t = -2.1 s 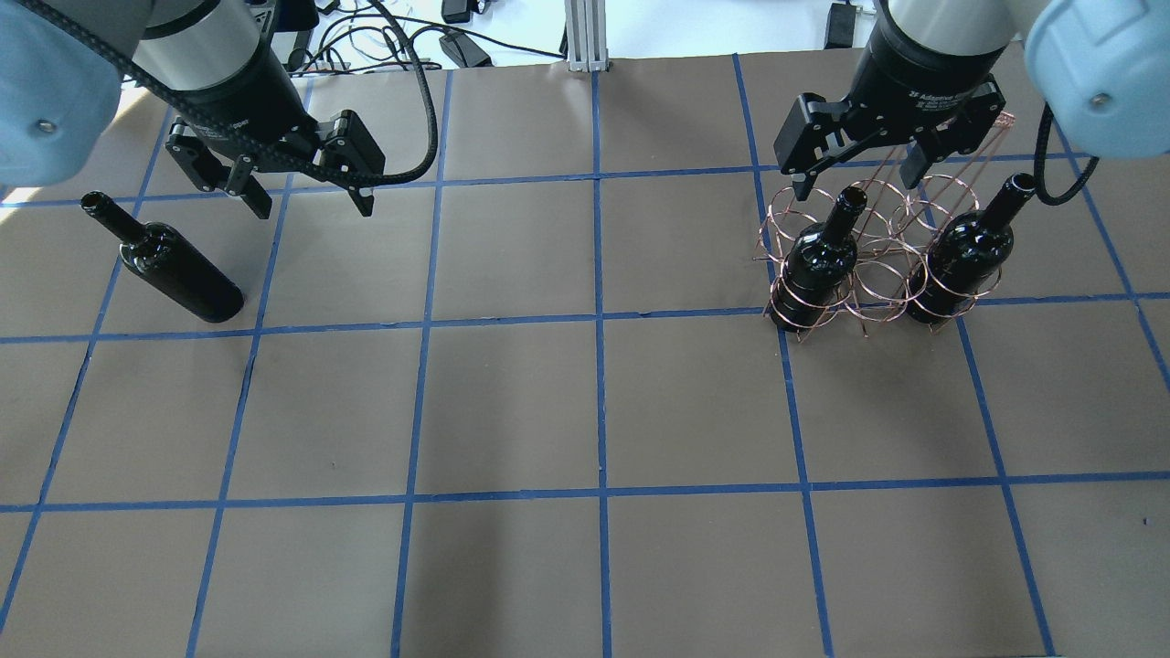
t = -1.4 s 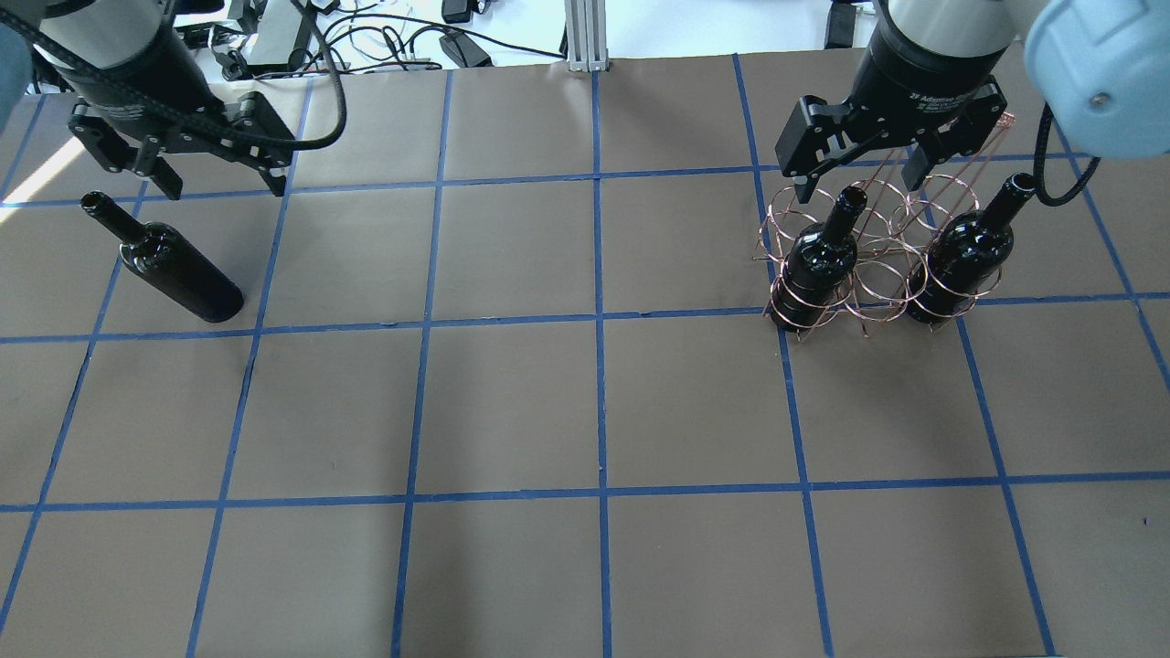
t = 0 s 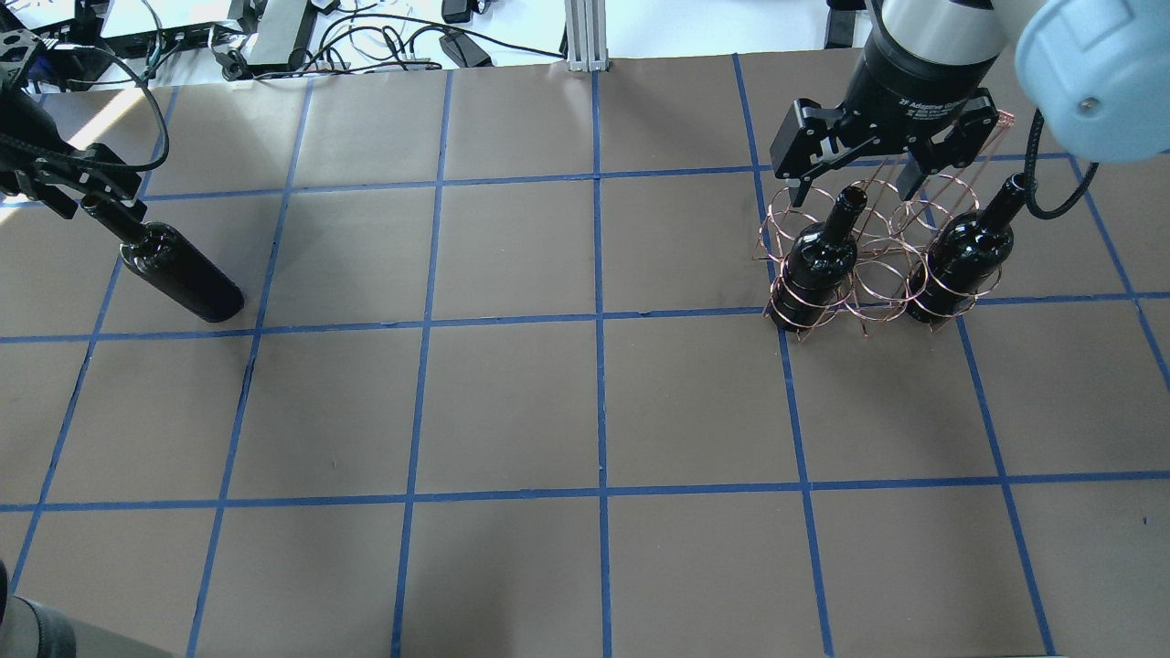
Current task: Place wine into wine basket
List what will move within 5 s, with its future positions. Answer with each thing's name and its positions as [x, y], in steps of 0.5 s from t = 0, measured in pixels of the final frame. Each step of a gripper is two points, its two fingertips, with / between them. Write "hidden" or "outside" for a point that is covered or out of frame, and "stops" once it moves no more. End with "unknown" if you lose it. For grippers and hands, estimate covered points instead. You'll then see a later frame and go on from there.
dark wine bottle: [175, 265] [175, 265] [168, 267] [209, 293] [300, 335] [445, 390] [515, 421] [527, 423] stops
robot's left gripper: [71, 211]/[137, 213] [89, 209]/[137, 211] [85, 217]/[111, 217] [88, 220]/[115, 220] [215, 275]/[245, 269] [398, 346]/[430, 342] [477, 387]/[509, 387] [492, 384]/[524, 385] [496, 388]/[529, 389] [469, 365]/[547, 366] [332, 239]/[430, 229]
robot's right gripper: [799, 198]/[900, 193] [797, 198]/[897, 192] [797, 198]/[897, 192] [797, 200]/[897, 194] [799, 198]/[899, 192] [802, 202]/[902, 195] [803, 200]/[904, 193] [807, 196]/[909, 190] [800, 192]/[901, 186] [786, 186]/[887, 180] [669, 226]/[773, 225]

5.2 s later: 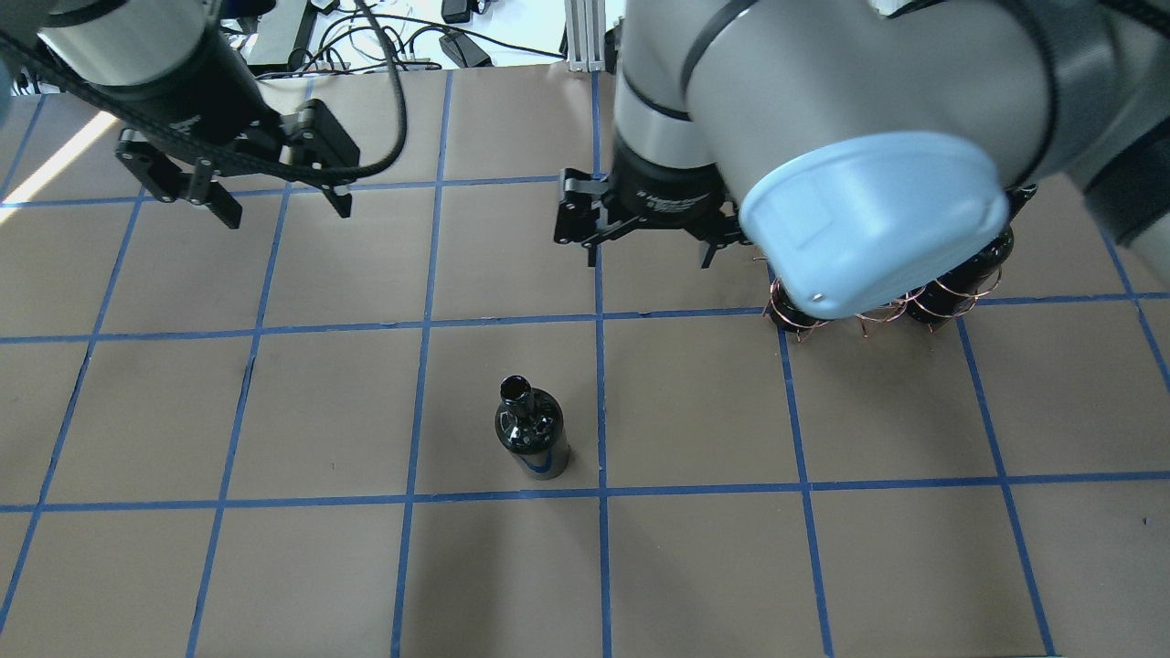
dark wine bottle: [530, 428] [530, 428] [530, 428] [530, 428] [530, 428] [526, 425] [548, 403] [649, 361] [800, 281] [872, 236] [897, 218]
robot's left gripper: [250, 220]/[351, 209] [197, 226]/[297, 209] [192, 235]/[294, 219] [190, 236]/[292, 220] [188, 236]/[290, 220] [187, 236]/[290, 220] [181, 241]/[285, 227] [180, 245]/[287, 235] [193, 201]/[295, 189] [190, 186]/[291, 172] [191, 192]/[292, 179]
robot's right gripper: [600, 256]/[703, 258] [480, 346]/[578, 348] [467, 379]/[560, 379] [478, 395]/[566, 394] [483, 398]/[560, 395] [505, 402]/[535, 400] [503, 376]/[535, 375] [632, 314]/[668, 314] [814, 227]/[853, 224] [893, 161]/[931, 155] [934, 145]/[970, 136]

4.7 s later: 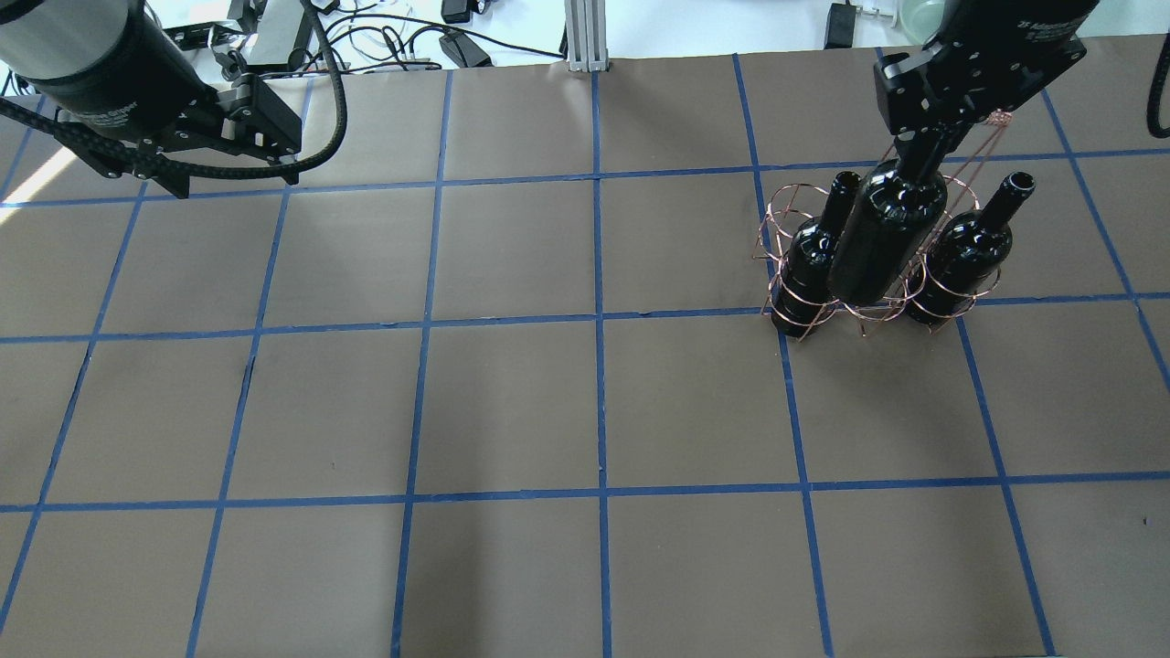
dark wine bottle: [888, 225] [900, 215] [912, 206] [914, 199] [929, 200] [932, 202] [920, 218] [909, 235] [897, 251] [892, 259] [893, 261]
robot's right gripper: [906, 152]/[943, 144] [939, 141]/[974, 131] [954, 133]/[987, 123] [941, 126]/[972, 116] [961, 130]/[991, 120] [964, 129]/[995, 121] [959, 133]/[990, 125] [948, 146]/[978, 139] [924, 186]/[951, 180] [916, 198]/[943, 192] [915, 185]/[977, 167]

